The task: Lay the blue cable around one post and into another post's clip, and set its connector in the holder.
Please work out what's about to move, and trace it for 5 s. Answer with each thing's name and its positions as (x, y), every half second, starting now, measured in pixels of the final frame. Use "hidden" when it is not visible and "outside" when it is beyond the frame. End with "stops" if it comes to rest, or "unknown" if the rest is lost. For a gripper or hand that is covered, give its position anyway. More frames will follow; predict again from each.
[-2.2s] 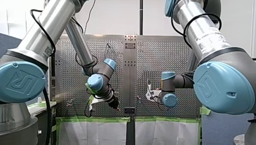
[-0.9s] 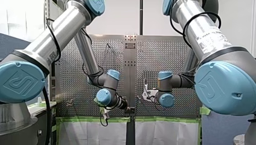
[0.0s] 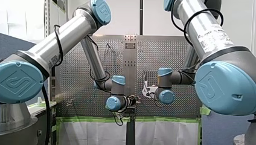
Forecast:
blue cable with connector: (121, 91) (121, 91) (122, 91) (122, 94) (122, 94) (123, 93) (124, 93) (125, 94) (126, 95) (127, 96) (127, 97)
robot's left gripper: (135, 100) (134, 95) (135, 92) (136, 99) (133, 101) (132, 104) (130, 102) (131, 102) (131, 102) (132, 100) (131, 99)
robot's right gripper: (153, 89) (154, 90) (159, 90) (163, 96) (164, 95) (167, 94) (170, 96) (173, 96) (173, 97) (175, 96) (175, 101)

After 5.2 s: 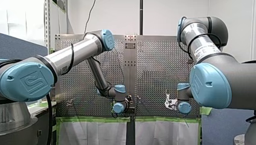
robot's left gripper: (130, 99) (130, 98) (130, 100) (130, 102) (131, 102) (134, 99) (138, 91) (140, 91) (141, 92) (139, 96) (139, 96)

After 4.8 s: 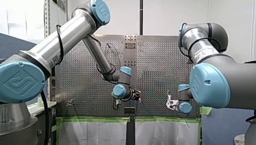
robot's left gripper: (139, 96) (138, 97) (136, 99) (135, 100) (135, 100) (135, 100) (130, 98) (122, 89) (115, 79) (115, 69) (111, 60)

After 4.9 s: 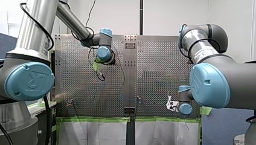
blue cable with connector: (128, 99) (128, 99) (128, 99) (128, 99) (128, 99) (128, 100) (129, 100) (129, 100) (131, 100) (134, 99) (137, 99)
robot's left gripper: (112, 61) (107, 59) (108, 58) (102, 58) stops
robot's right gripper: (176, 104) (176, 104) (176, 104) (174, 104) (174, 105) (176, 104) (178, 98) (178, 92) (177, 79) (178, 69) (179, 58)

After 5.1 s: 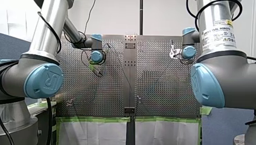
robot's right gripper: (180, 56) (186, 60) (191, 62) (188, 61) (188, 60) (194, 60) (192, 61) (189, 60) (189, 61) stops

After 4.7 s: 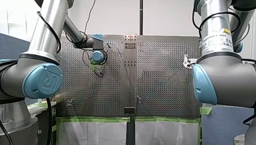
robot's left gripper: (104, 57) (104, 57) (104, 57) (105, 57) (105, 57) (105, 57) (105, 58) (105, 57) (104, 57) (102, 53) (96, 48)

